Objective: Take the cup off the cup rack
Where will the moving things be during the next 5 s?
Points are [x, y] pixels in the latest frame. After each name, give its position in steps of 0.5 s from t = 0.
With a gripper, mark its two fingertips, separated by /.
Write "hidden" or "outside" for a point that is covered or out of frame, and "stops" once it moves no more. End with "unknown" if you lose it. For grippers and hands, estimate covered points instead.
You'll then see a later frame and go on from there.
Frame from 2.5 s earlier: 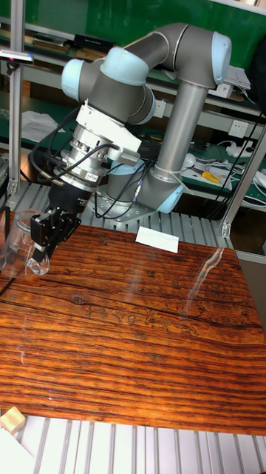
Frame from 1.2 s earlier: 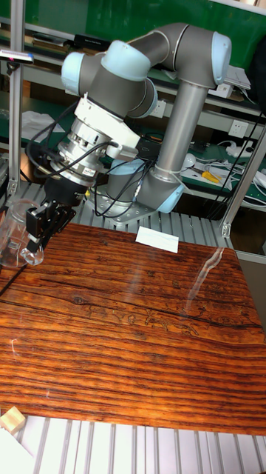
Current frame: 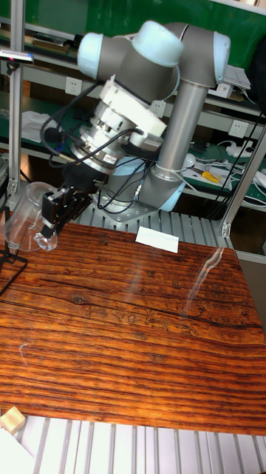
clear plastic cup with handle: [32, 219] [63, 229] [94, 240] [116, 250] [141, 260] [160, 267] [175, 272] [182, 277] [175, 281] [168, 284] [163, 287]
black two-finger gripper: [46, 236]/[54, 235] [75, 246]/[84, 245] [104, 256]/[113, 254] [125, 267]/[134, 265] [146, 277]/[156, 275] [162, 285]/[172, 282] [178, 289]/[188, 285] [185, 293]/[195, 288] [177, 298]/[188, 293] [171, 302]/[181, 297] [167, 304]/[177, 298]

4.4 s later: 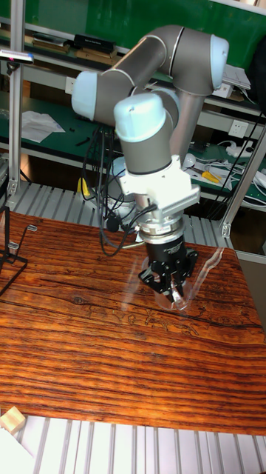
clear plastic cup with handle: [169, 284] [164, 286] [159, 288] [158, 290] [162, 291] [166, 293] [168, 294] [168, 296] [168, 298] [168, 301] [168, 304]
black two-finger gripper: [172, 301]/[182, 296] [168, 303]/[178, 298] [164, 306]/[174, 300] [164, 307]/[173, 301] [168, 308]/[178, 302] [173, 309]/[183, 303] [176, 311]/[185, 304] [176, 313]/[185, 306] [175, 314]/[185, 307] [174, 315]/[184, 308] [172, 316]/[184, 308]

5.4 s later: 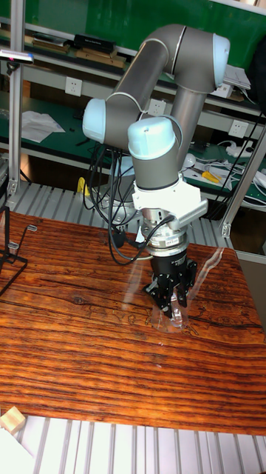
clear plastic cup with handle: [169, 306] [166, 304] [149, 309] [134, 317] [136, 319] [138, 322] stops
black two-finger gripper: [169, 317]/[185, 307] [161, 319]/[178, 306] [152, 319]/[169, 304] [144, 316]/[160, 300] [139, 309]/[156, 294] [136, 302]/[154, 289] [142, 298]/[161, 286] [144, 300]/[163, 289] [146, 302]/[165, 292] [146, 303]/[164, 293] [142, 301]/[160, 292]

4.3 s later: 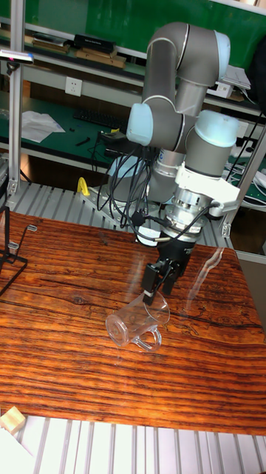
black two-finger gripper: [147, 304]/[166, 293] [143, 302]/[162, 293] [139, 300]/[157, 292] [141, 301]/[159, 293] [139, 302]/[158, 294] [134, 303]/[152, 294] [129, 304]/[147, 295] [127, 305]/[144, 295] stops

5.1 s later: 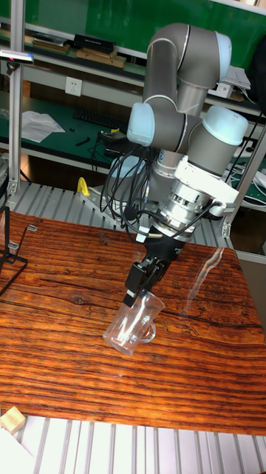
clear plastic cup with handle: [133, 323] [132, 324] [131, 325] [130, 326] [128, 327] [127, 327] [127, 327] [127, 327] [129, 328] [133, 330] [132, 330]
black two-finger gripper: [128, 305]/[143, 294] [125, 307]/[140, 296] [121, 308]/[136, 299] [117, 310]/[133, 300] [113, 313]/[130, 302] [109, 315]/[126, 303] [106, 316]/[124, 303] [106, 318]/[126, 302] [110, 320]/[131, 302] [116, 323]/[140, 306] [110, 323]/[135, 306]

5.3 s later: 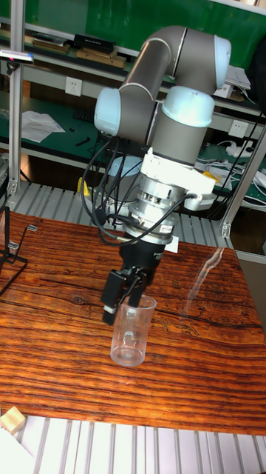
black two-finger gripper: [108, 324]/[133, 306] [102, 324]/[127, 308] [97, 325]/[123, 309] [99, 325]/[125, 310] [101, 325]/[127, 310] [103, 326]/[129, 310] [104, 326]/[131, 310] [107, 327]/[135, 310] [111, 328]/[137, 311] [114, 330]/[140, 313] [116, 332]/[141, 314]

